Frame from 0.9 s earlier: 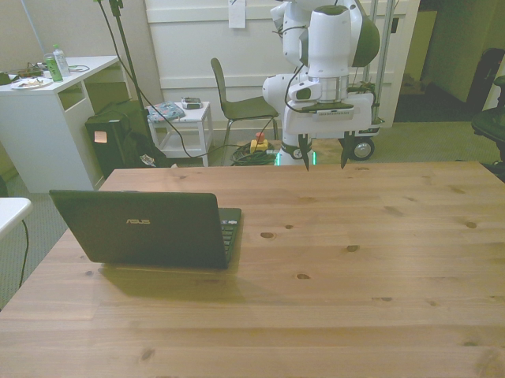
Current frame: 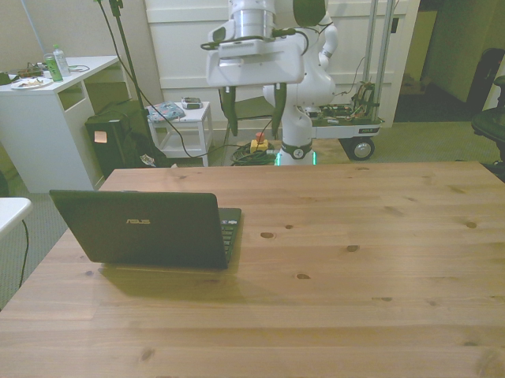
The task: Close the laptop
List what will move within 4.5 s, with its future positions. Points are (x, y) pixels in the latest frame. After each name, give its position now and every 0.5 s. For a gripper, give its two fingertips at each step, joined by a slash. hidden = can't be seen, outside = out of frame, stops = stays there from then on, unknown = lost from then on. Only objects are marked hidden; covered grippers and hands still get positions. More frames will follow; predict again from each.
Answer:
black ASUS laptop: (150, 228) (150, 228) (150, 228) (150, 228) (150, 228) (150, 228) (150, 228) (153, 224) (163, 217) (169, 233)
gripper: (236, 130)/(272, 130) (162, 115)/(196, 116) (142, 143)/(183, 149) (120, 170)/(170, 178) (115, 196)/(167, 203) (118, 202)/(145, 205) (124, 205)/(134, 206) (145, 190)/(145, 190) (162, 201)/(162, 201) (203, 211)/(203, 211)

